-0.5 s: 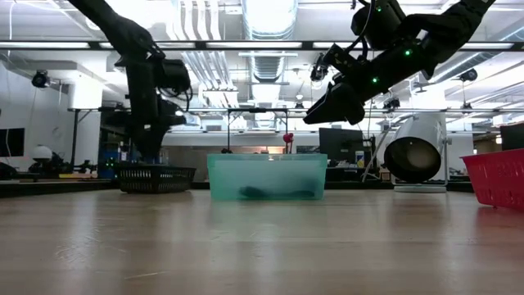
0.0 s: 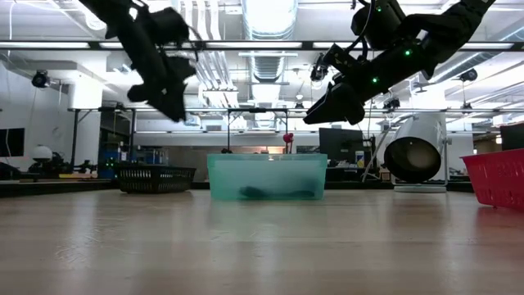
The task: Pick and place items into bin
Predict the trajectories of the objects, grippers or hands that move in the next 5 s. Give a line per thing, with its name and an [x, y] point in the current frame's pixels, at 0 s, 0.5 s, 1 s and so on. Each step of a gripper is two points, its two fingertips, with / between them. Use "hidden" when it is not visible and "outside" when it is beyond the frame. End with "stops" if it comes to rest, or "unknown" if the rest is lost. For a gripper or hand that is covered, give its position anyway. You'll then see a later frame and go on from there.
robot's left gripper: [175, 119]/[180, 117] [192, 81]/[192, 78] [161, 75]/[158, 71] [152, 81]/[149, 78] [140, 75]/[140, 75] [126, 61]/[126, 61] [120, 74]/[120, 74] [120, 77]/[120, 77] [120, 78]/[120, 78] [122, 84]/[122, 84] [121, 84]/[121, 84]
robot's right gripper: [303, 123]/[305, 117] [303, 123]/[305, 117] [302, 122]/[305, 117] [302, 121]/[305, 117] [304, 125]/[307, 121] [304, 125]/[308, 123] [309, 97]/[303, 108] [357, 96]/[356, 96] [395, 71]/[395, 71] [410, 75]/[410, 75] [412, 71]/[412, 71]

